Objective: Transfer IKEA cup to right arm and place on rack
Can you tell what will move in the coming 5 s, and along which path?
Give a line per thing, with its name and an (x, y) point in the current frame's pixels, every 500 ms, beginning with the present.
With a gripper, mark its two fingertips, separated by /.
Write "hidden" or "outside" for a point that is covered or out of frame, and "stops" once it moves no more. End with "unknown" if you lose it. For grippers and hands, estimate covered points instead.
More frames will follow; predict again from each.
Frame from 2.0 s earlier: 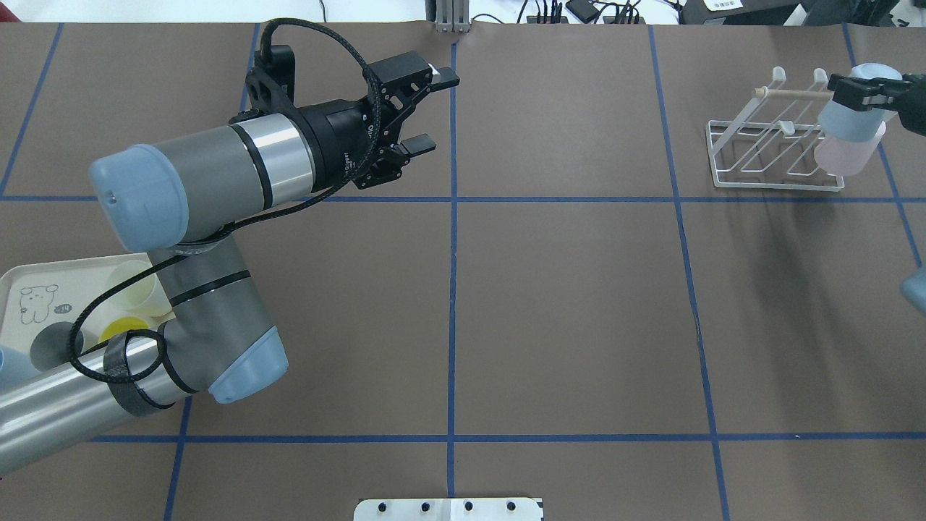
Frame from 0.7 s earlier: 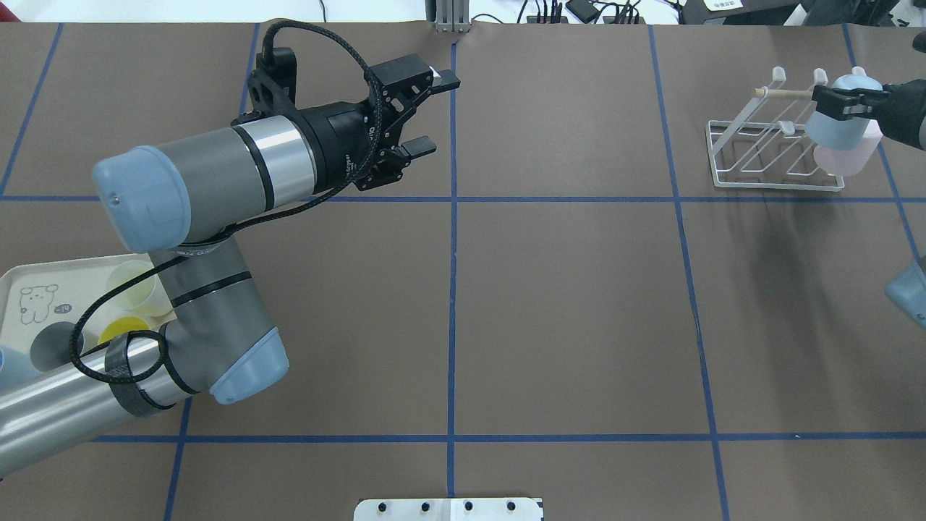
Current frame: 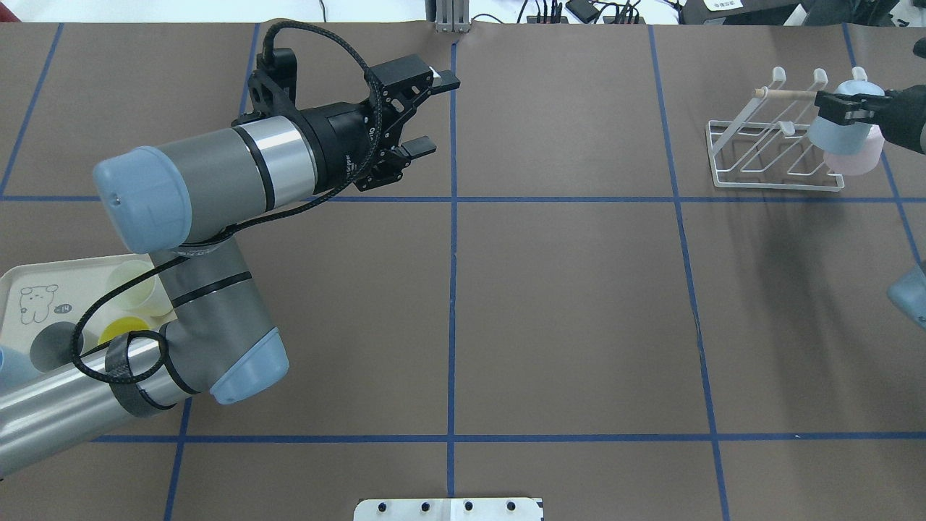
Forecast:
light blue cup: (846, 116) (845, 118) (830, 131) (814, 146) stops
robot's left gripper: (432, 140)/(453, 82) (432, 140)/(453, 82) (431, 141)/(452, 82) (413, 150)/(437, 94) (310, 169)/(350, 134) (226, 219)/(275, 209) (137, 235)/(189, 245) (88, 240)/(137, 261) (80, 244)/(128, 265) (83, 247)/(131, 268) (92, 256)/(137, 277)
robot's right gripper: (819, 98)/(859, 94) (818, 100)/(857, 97) (812, 100)/(868, 95) (805, 95)/(858, 89) (786, 79)/(841, 78) (712, 55)/(759, 77) (642, 54)/(685, 88) (623, 61)/(666, 97) (617, 65)/(660, 102) stops

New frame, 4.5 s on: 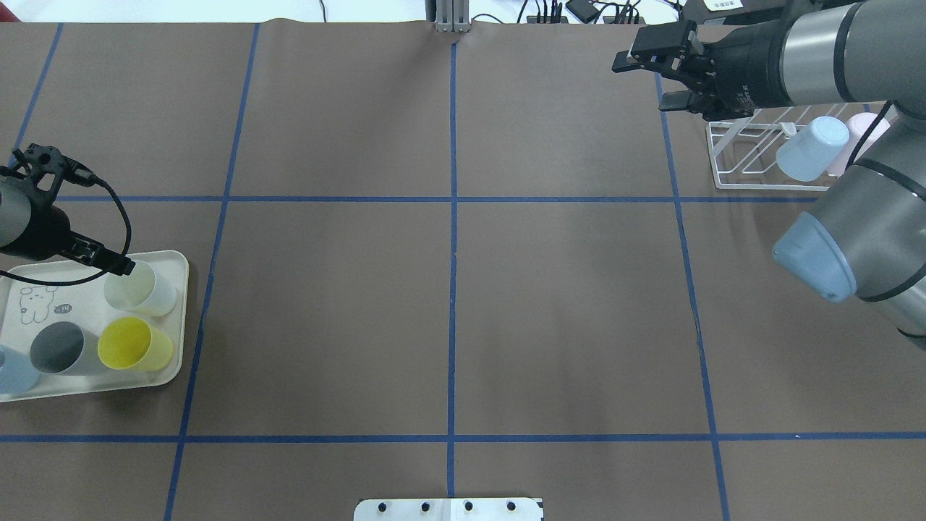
white cup: (142, 289) (142, 289) (142, 289) (143, 286) (122, 251) (136, 201) (209, 159) (281, 118) (347, 84) (402, 75) (440, 54)
robot's left gripper: (84, 247)/(131, 269) (93, 257)/(137, 278) (106, 267)/(135, 281) (120, 274)/(128, 279) (101, 252)/(102, 252) (94, 179)/(95, 179) (170, 124)/(172, 123) (261, 125)/(262, 124) (339, 111)/(339, 109) (399, 112)/(399, 111) (438, 94)/(437, 92)
robot's right gripper: (616, 66)/(659, 102) (616, 67)/(659, 103) (616, 66)/(659, 102) (616, 65)/(659, 101) (616, 65)/(658, 101) (613, 62)/(656, 99) (605, 48)/(647, 89) (591, 15)/(629, 65) (545, 3)/(570, 64) outside/(531, 69) (514, 1)/(525, 71)

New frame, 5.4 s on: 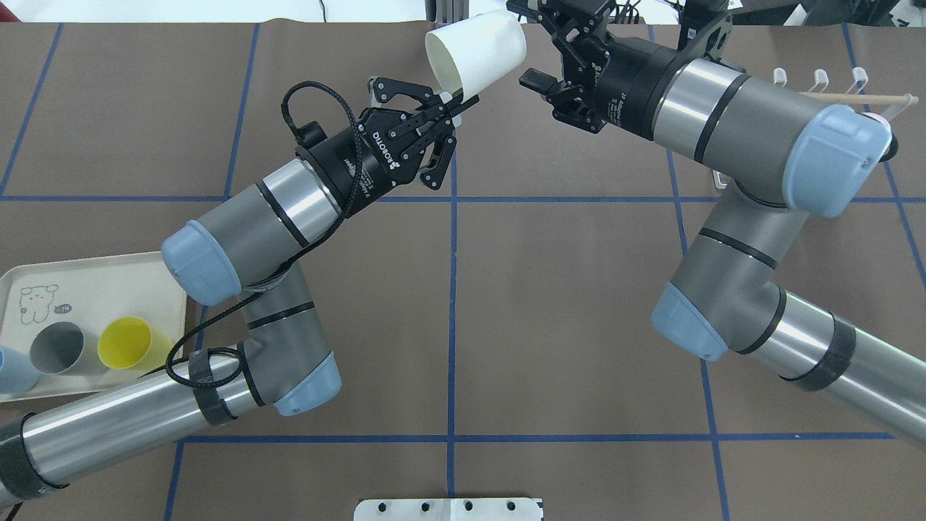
white cup: (476, 54) (491, 63) (506, 69) (514, 69) (513, 70) (522, 64) (552, 54) (627, 57) (729, 73) (792, 87) (806, 102)
robot's left gripper: (474, 93)/(473, 91) (493, 100)/(492, 98) (507, 109)/(506, 107) (514, 108)/(513, 106) (513, 108)/(512, 106) (514, 123)/(500, 88) (507, 138)/(480, 65) (482, 127)/(478, 62) (446, 119)/(462, 57) (430, 126)/(449, 66) (429, 131)/(448, 71)
robot's right gripper: (513, 3)/(524, 73) (510, 9)/(522, 78) (510, 11)/(522, 78) (511, 11)/(522, 79) (510, 12)/(521, 77) (513, 21)/(522, 68) outside/(551, 42) (608, 12)/(633, 41) (722, 47)/(760, 56) (776, 60)/(822, 63) (784, 80)/(830, 82)

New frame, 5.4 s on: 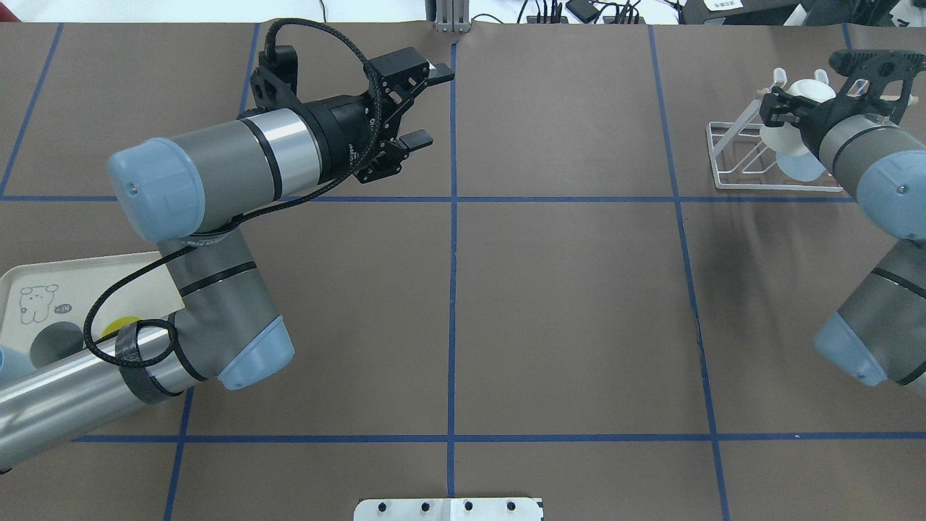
white cup: (797, 116) (796, 114) (796, 113) (798, 114) (799, 115) (797, 120) (792, 126) (780, 136) (771, 143) stops
robot's left gripper: (429, 133)/(448, 74) (429, 137)/(449, 79) (430, 137)/(449, 79) (431, 139)/(450, 80) (431, 139)/(450, 81) (431, 140)/(450, 82) (431, 140)/(450, 81) (428, 142)/(447, 84) (395, 152)/(425, 100) (261, 175)/(304, 142) (129, 191)/(178, 175)
robot's right gripper: (776, 93)/(821, 94) (774, 94)/(819, 95) (773, 91)/(819, 91) (776, 93)/(821, 92) (777, 94)/(823, 94) (777, 99)/(823, 98) (774, 101)/(820, 101) (762, 104)/(825, 102) (757, 90)/(821, 89) (722, 94)/(786, 98) (645, 66)/(705, 80)

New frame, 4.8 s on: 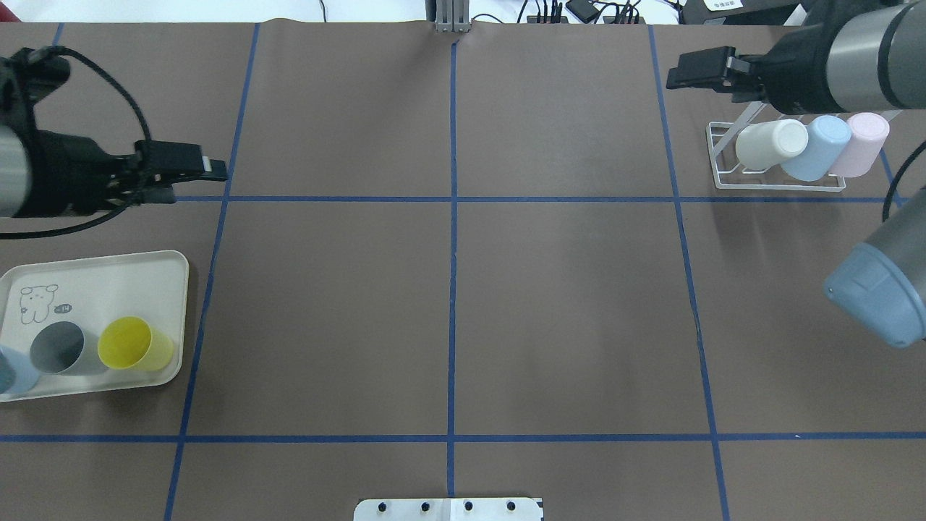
robot's left gripper: (178, 192)/(225, 171) (63, 181)/(113, 175) (9, 167)/(62, 177) outside/(0, 163) outside outside outside outside outside outside outside
robot's right gripper: (674, 83)/(734, 94) (627, 42)/(689, 60) (670, 38)/(731, 58) (670, 30)/(730, 54) (661, 29)/(720, 55) (617, 62)/(676, 84) (556, 107)/(615, 129) (502, 109)/(562, 135) (476, 101)/(537, 128) (466, 102)/(528, 129) (462, 104)/(524, 131)

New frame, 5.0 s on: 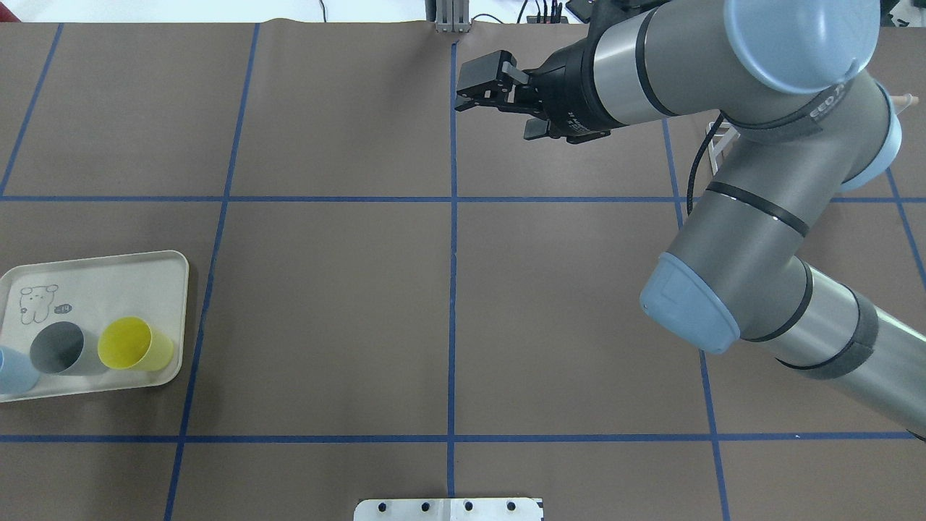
light blue cup: (4, 370) (4, 370) (4, 371) (2, 373) (3, 371) (0, 309) (2, 151) (88, 72) (217, 51) (275, 41) (334, 38)
robot's left gripper: outside outside outside outside outside outside outside (66, 65)/(68, 65) (195, 67)/(196, 66) (261, 67)/(262, 66) (324, 68)/(325, 66)
robot's right gripper: (462, 104)/(525, 130) (459, 105)/(522, 132) (458, 104)/(521, 131) (457, 102)/(520, 129) (455, 101)/(519, 128) (454, 99)/(518, 126) (453, 95)/(517, 123) (453, 89)/(517, 119) (445, 61)/(504, 102) (429, 31)/(476, 87) (426, 2)/(464, 69)

